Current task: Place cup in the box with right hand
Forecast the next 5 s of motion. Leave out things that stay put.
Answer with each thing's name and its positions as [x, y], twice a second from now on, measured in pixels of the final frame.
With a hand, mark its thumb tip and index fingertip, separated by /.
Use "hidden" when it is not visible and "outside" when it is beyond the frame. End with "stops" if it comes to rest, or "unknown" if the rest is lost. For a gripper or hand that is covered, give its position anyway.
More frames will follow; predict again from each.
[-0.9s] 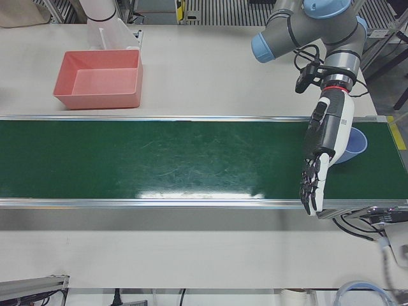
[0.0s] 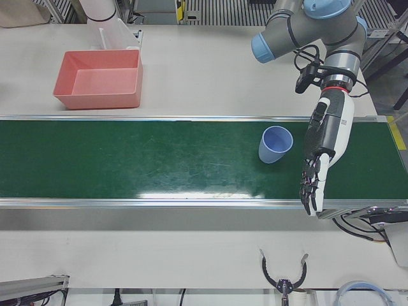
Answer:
blue plastic cup: [275, 145] [238, 144] [201, 144] [164, 143] [127, 143] [89, 143] [53, 143] hidden hidden hidden hidden

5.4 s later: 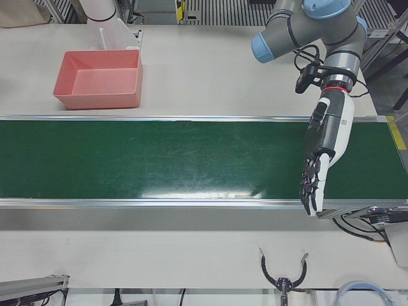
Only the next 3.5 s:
blue plastic cup: hidden hidden hidden [52, 43] [67, 47] [76, 59] [85, 72] [93, 86]
left robot hand: outside outside outside [60, 29]/[64, 48] [75, 33]/[80, 49] outside outside outside

